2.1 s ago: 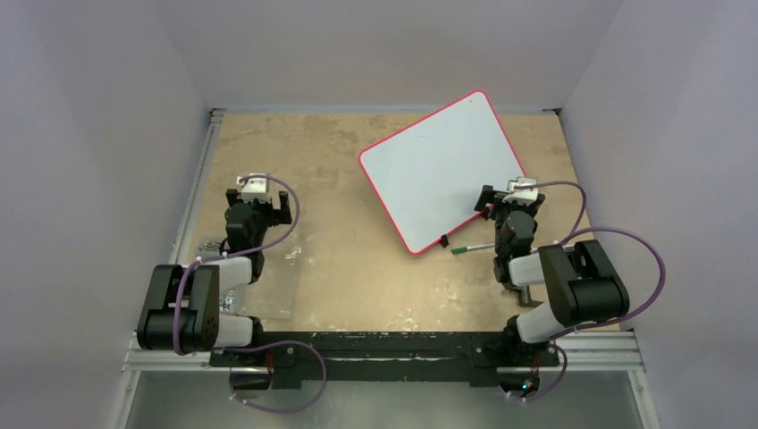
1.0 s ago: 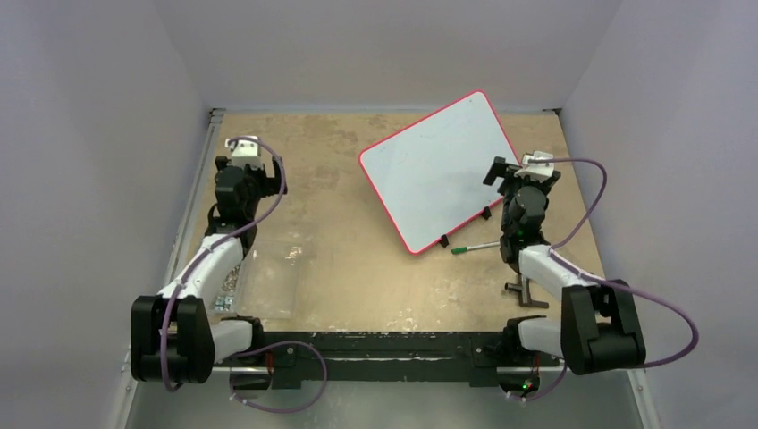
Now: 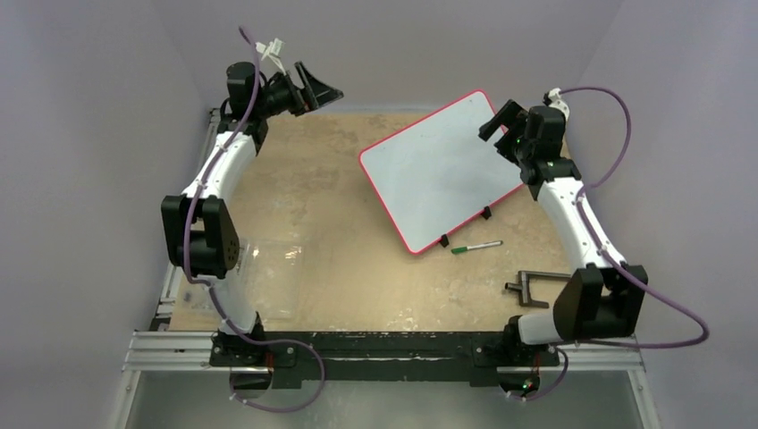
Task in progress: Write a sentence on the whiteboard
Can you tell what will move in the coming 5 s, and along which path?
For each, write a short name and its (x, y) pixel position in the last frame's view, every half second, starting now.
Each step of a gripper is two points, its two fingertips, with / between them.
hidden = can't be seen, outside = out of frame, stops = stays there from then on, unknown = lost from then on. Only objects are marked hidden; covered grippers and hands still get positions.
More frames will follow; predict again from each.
red-framed whiteboard: (443, 172) (443, 172) (441, 173) (438, 174) (433, 176) (419, 178) (402, 181) (377, 179) stops
robot's left gripper: (328, 99)/(342, 93) (354, 178)/(377, 178) (368, 199)/(384, 201) (373, 204)/(388, 205) (376, 208)/(389, 210) (363, 212)/(376, 214) (348, 224)/(361, 225) (337, 235)/(350, 236) (327, 239)/(348, 240) (318, 239)/(344, 244) (352, 232)/(374, 247)
robot's right gripper: (484, 128)/(509, 148) (510, 130)/(523, 149) (514, 140)/(523, 154) (512, 149)/(519, 161) (507, 160)/(514, 171) (488, 157)/(496, 167) (470, 156)/(479, 165) (437, 186)/(447, 193) (440, 188)/(458, 199) (448, 185)/(470, 197) (459, 174)/(487, 188)

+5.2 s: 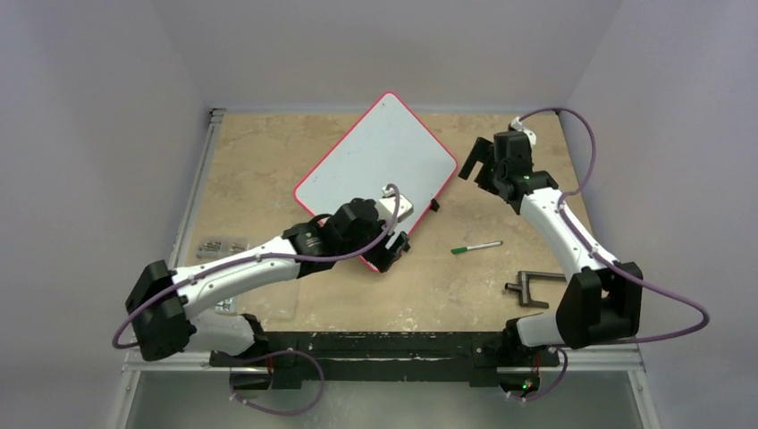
white marker pen: (480, 247) (480, 247) (480, 247) (480, 247) (480, 246) (480, 244) (476, 245) (472, 221) (446, 187) (421, 169) (422, 167)
robot's left gripper: (383, 235)/(400, 254) (452, 241)/(461, 258) (465, 249)/(470, 260) (468, 254)/(469, 255) (463, 246)/(467, 256) (471, 230)/(477, 245) (470, 244)/(470, 244) (463, 239)/(463, 239) (434, 198)/(434, 199) (399, 177)/(399, 177) (405, 176)/(405, 176)
robot's right gripper: (464, 171)/(494, 186) (484, 158)/(514, 178) (504, 135)/(532, 159) (502, 135)/(530, 159) (498, 134)/(527, 158) (497, 133)/(526, 156) (495, 133)/(524, 156) (490, 133)/(520, 152) (470, 133)/(497, 140) (434, 156)/(449, 150) (427, 165)/(432, 156)

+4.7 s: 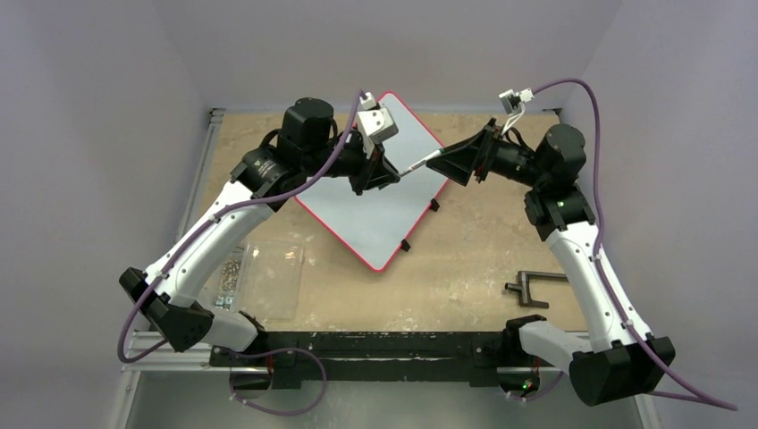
white marker pen: (418, 165) (426, 168) (432, 171) (433, 170) (434, 169) (432, 173) (430, 178) stops
robot's left gripper: (399, 176)/(399, 176) (413, 173)/(413, 173) (419, 176)/(419, 176) (406, 160)/(414, 185) (406, 178)/(409, 188) (410, 185)/(410, 186) (404, 194)/(405, 195) stops
robot's right gripper: (428, 162)/(437, 154) (425, 166)/(428, 161) (422, 167)/(422, 167) (422, 168)/(422, 167) (422, 168)/(422, 168) (421, 176)/(424, 169) (420, 177)/(421, 175) (415, 185)/(416, 182) stops

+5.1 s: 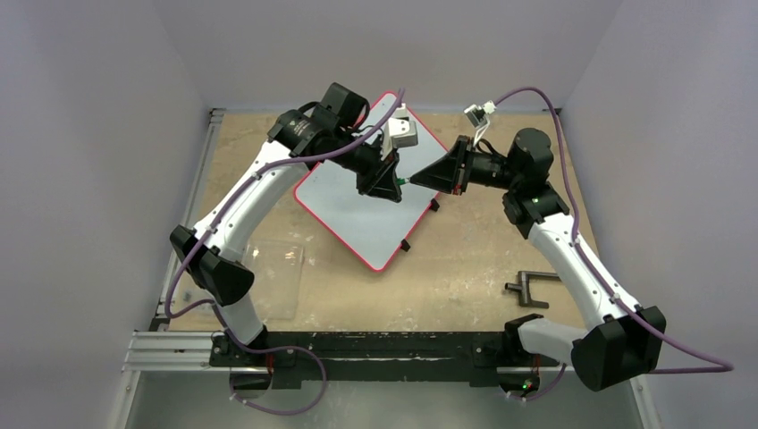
white marker pen: (424, 178) (418, 179) (422, 174) (454, 155) (502, 128) (504, 136) (500, 136) (506, 131) (504, 135) (487, 151) (468, 164)
green marker cap: (399, 181) (391, 185) (379, 188) (372, 191) hidden hidden hidden (448, 267) stops
robot's left gripper: (402, 195)/(402, 197) (397, 196)/(397, 198) (380, 196)/(380, 198) (386, 218)/(386, 220) (439, 263)/(439, 264) (445, 263)/(446, 264) (443, 252)/(454, 265) (428, 207)/(454, 231) (388, 192)/(415, 210) (321, 150)/(352, 160) (300, 150)/(320, 147)
robot's right gripper: (411, 180)/(411, 180) (409, 180)/(409, 180) (413, 177)/(413, 177) (446, 156)/(447, 156) (490, 121)/(491, 121) (493, 130)/(494, 131) (487, 130)/(488, 130) (495, 124)/(496, 124) (499, 122)/(500, 122) (474, 146)/(475, 146) (457, 160)/(458, 160)

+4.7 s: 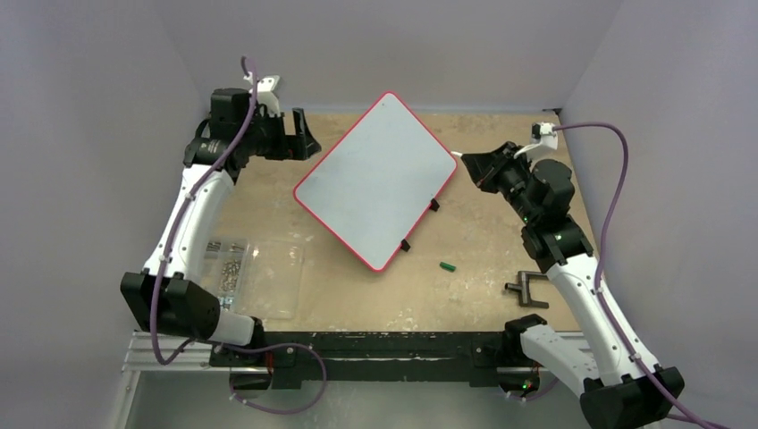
white marker pen: (476, 160) (461, 168) (455, 171) (451, 173) (447, 175) (424, 188) (390, 190) (371, 186) (371, 184) (369, 187) (360, 187)
robot's left gripper: (291, 146)/(320, 147) (304, 140)/(316, 134) (313, 148)/(319, 144) (332, 164)/(335, 162) (336, 163)/(336, 163) (338, 161)/(338, 161) (338, 161)/(338, 161) (340, 161)/(340, 161) stops
robot's right gripper: (466, 156)/(466, 156) (451, 165)/(452, 165) (442, 170)/(443, 170) (438, 172)/(439, 172) (437, 172)/(438, 172) (418, 187)/(418, 187) (377, 194)/(378, 193) (365, 185)/(365, 184) (365, 184)/(365, 183) (363, 188)/(364, 187) (349, 192)/(350, 191)

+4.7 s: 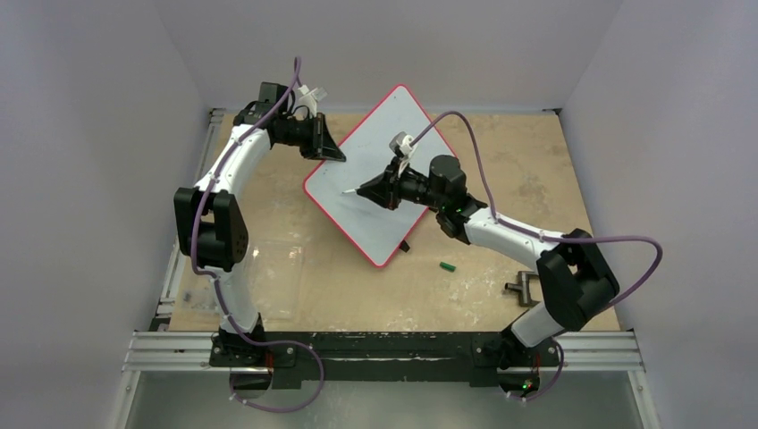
white marker pen: (365, 190) (355, 184) (347, 180) (345, 178) (342, 181) (342, 187) (345, 184) (348, 181) (353, 186) (357, 191) (359, 184)
robot's right gripper: (359, 191)/(359, 190) (343, 183)/(344, 183) (340, 179)/(341, 178) (337, 178)/(337, 177) (333, 182)/(333, 181) (335, 187)/(336, 187) (337, 185)/(337, 185) (342, 178)/(342, 178) (352, 187)/(352, 186) (349, 193)/(349, 192) (336, 198)/(336, 197)

